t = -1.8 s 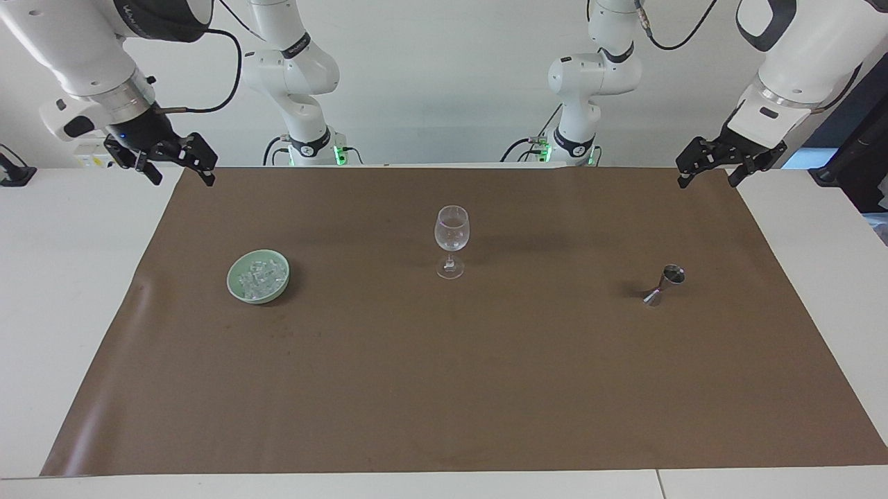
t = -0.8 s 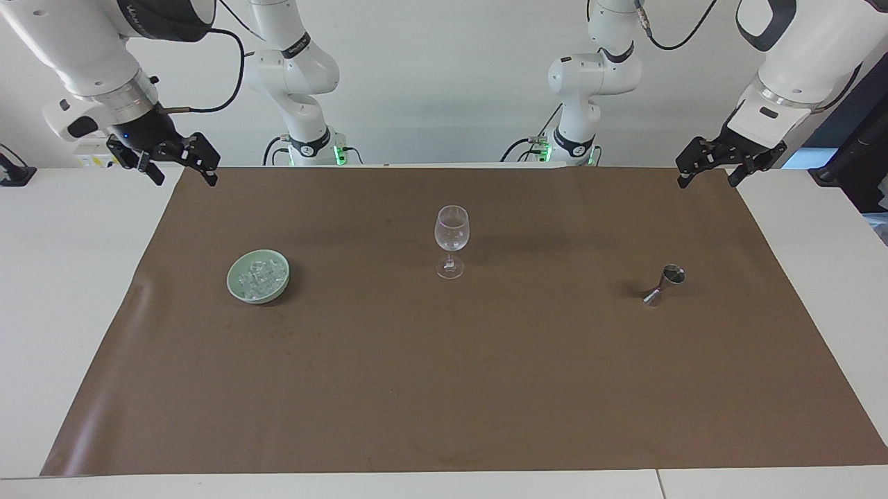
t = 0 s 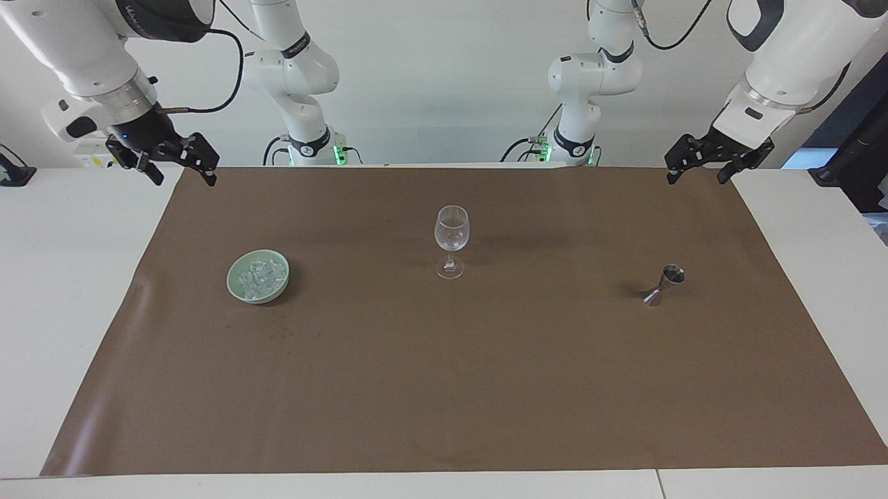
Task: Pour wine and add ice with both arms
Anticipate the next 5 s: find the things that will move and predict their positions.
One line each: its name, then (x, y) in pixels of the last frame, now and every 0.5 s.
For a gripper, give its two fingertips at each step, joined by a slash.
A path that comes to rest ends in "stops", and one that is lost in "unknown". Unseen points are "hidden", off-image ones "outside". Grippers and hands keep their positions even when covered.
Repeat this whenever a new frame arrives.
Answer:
robot's left gripper: (673, 180)/(720, 179) (679, 190)/(726, 189) (686, 245)/(732, 244) (699, 277)/(730, 261) (721, 295)/(726, 264) (725, 315)/(722, 283) (712, 318)/(703, 286) (696, 304)/(681, 273) (692, 302)/(672, 269) (680, 307)/(659, 274) (670, 304)/(649, 273)

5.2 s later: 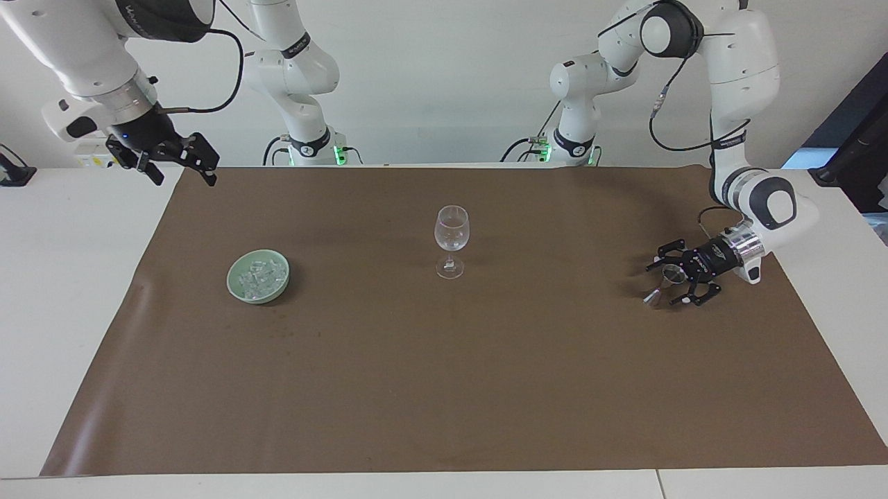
metal jigger: (663, 286) (663, 286) (663, 286) (663, 286) (665, 286) (666, 284) (666, 278) (652, 255) (607, 228) (542, 220) (506, 215)
robot's left gripper: (672, 303)/(649, 272) (676, 304)/(652, 274) (675, 305)/(651, 275) (675, 306)/(651, 277) (668, 305)/(649, 282) (663, 298)/(657, 291) (663, 296)/(657, 289) (659, 268)/(653, 261) (598, 232)/(594, 224) (532, 233)/(530, 225) (501, 228)/(499, 220)

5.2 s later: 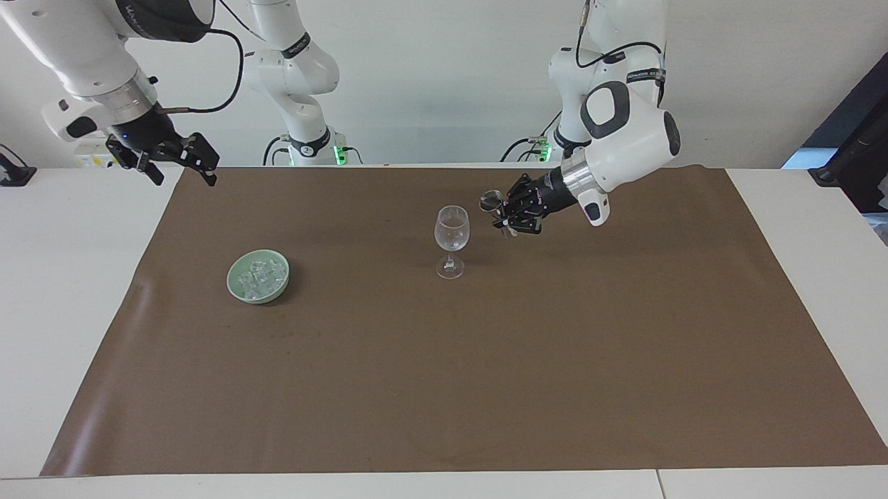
metal jigger: (498, 212) (490, 214) (487, 217) (488, 219) (488, 220) (485, 219) (483, 217) (482, 214) (489, 214) (518, 219) (571, 231)
robot's left gripper: (495, 225)/(495, 217) (487, 227)/(487, 220) (487, 229)/(487, 222) (486, 231)/(487, 225) (488, 232)/(489, 226) (486, 230)/(488, 224) (485, 227)/(488, 222) (484, 224)/(487, 219) (486, 225)/(488, 219) (513, 231)/(513, 224) (569, 243)/(567, 236)
robot's right gripper: (162, 181)/(211, 182) (162, 181)/(211, 182) (162, 181)/(211, 182) (162, 181)/(211, 182) (162, 181)/(211, 182) (163, 181)/(212, 182) (179, 201)/(226, 201) (200, 229)/(244, 228) (217, 260)/(259, 259) (234, 268)/(276, 260) (243, 275)/(274, 267)

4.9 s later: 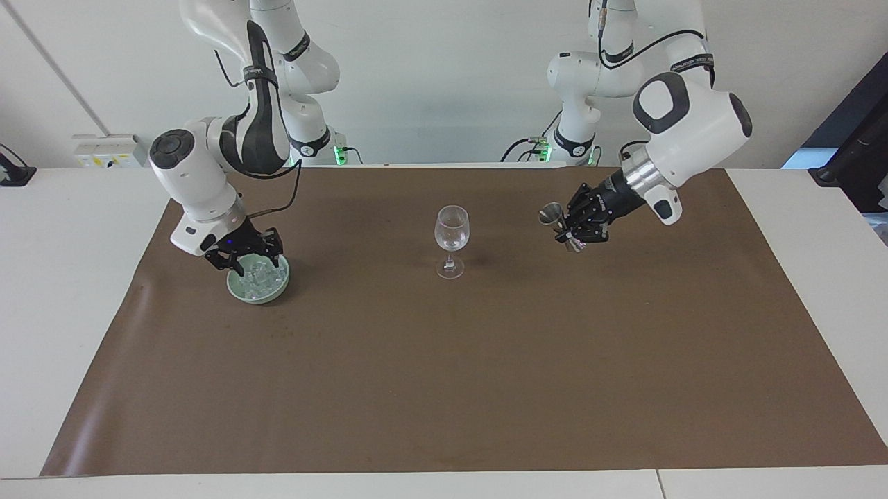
metal jigger: (562, 227) (603, 244) (639, 266) (660, 282) stops
robot's left gripper: (558, 240)/(556, 232) (605, 257)/(602, 250) (635, 280)/(631, 273) (656, 295)/(652, 287) (657, 298)/(651, 291) (652, 298)/(647, 291) (658, 303)/(645, 284) (670, 299)/(651, 270) (698, 305)/(685, 277) (721, 306)/(720, 278) (741, 278)/(745, 254)

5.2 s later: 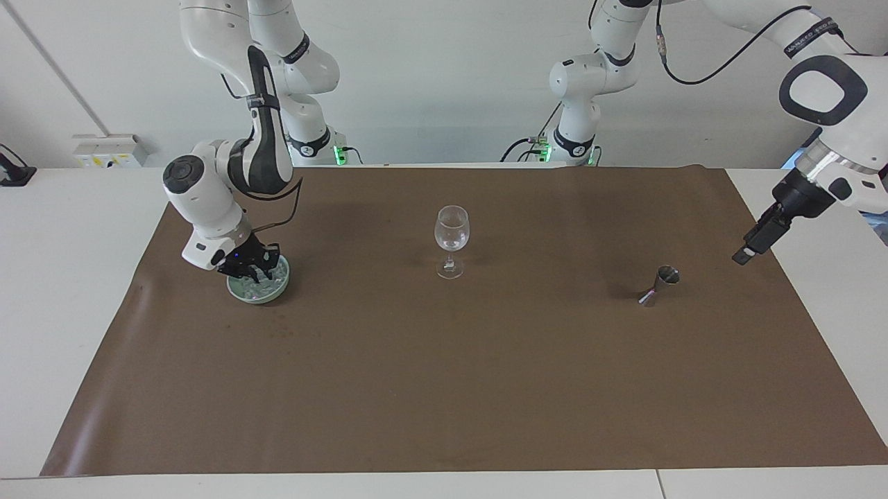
clear ice cube: (261, 279) (261, 278) (279, 269) (356, 244) (448, 215) (459, 215) (456, 219) (452, 241) stops
robot's left gripper: (740, 259)/(750, 241) (683, 228)/(718, 219) (680, 205)/(724, 202) (671, 195)/(716, 194) (671, 194)/(717, 194) stops
robot's right gripper: (257, 282)/(267, 279) (255, 283)/(265, 280) (263, 275)/(274, 272) (366, 246)/(378, 244) (446, 221)/(458, 220) (454, 221)/(465, 219) (448, 221)/(464, 219) (441, 220)/(460, 218) (324, 239)/(370, 241) (216, 235)/(266, 240) (188, 204)/(239, 208)

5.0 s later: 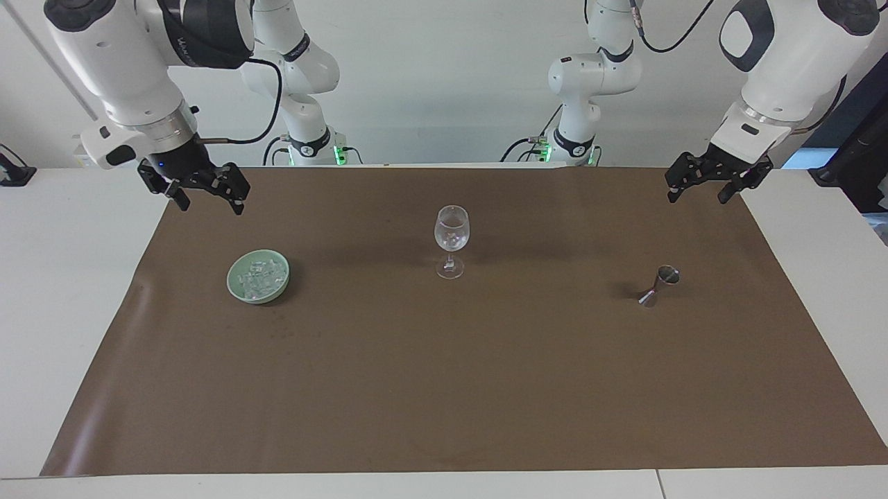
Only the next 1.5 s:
robot's right gripper: (188, 206)/(238, 211) (189, 182)/(239, 185) (177, 186)/(228, 190) (169, 191)/(219, 196)

